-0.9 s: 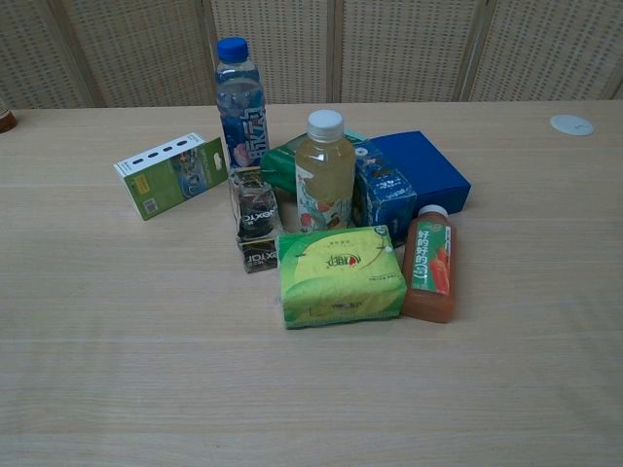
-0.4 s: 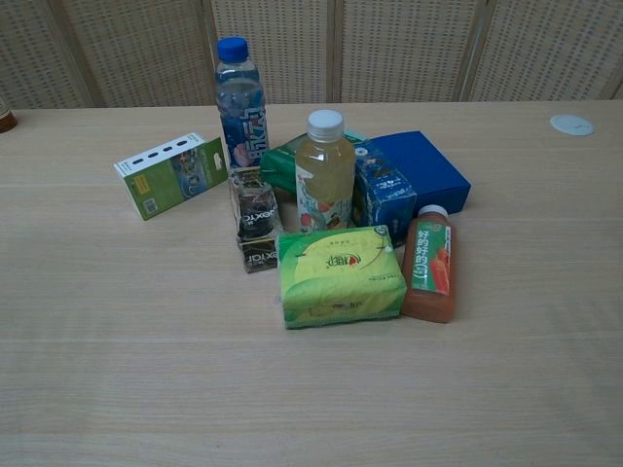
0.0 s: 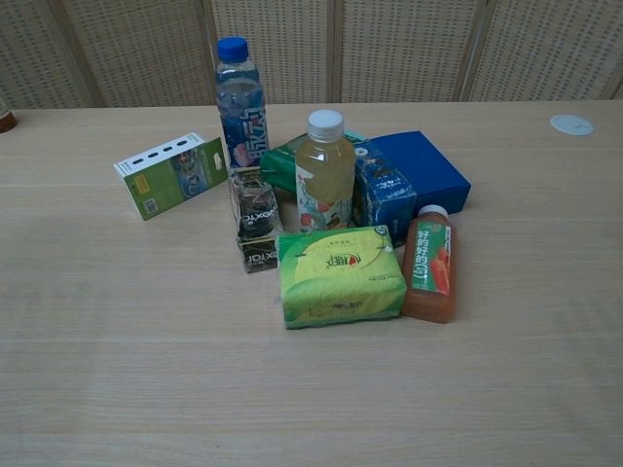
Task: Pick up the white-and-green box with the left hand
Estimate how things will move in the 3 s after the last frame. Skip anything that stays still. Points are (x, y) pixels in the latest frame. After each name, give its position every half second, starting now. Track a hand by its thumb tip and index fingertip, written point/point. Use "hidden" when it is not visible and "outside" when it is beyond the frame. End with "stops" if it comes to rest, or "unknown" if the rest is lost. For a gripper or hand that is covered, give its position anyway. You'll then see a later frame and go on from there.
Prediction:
white-and-green box: (172, 175) (172, 175) (172, 175) (175, 175) (174, 180) (154, 132) hidden
robot hand: outside (50, 195)/(73, 106) (110, 194)/(126, 114) (168, 201)/(175, 134) (175, 189)/(179, 147) (150, 131)/(154, 94) outside

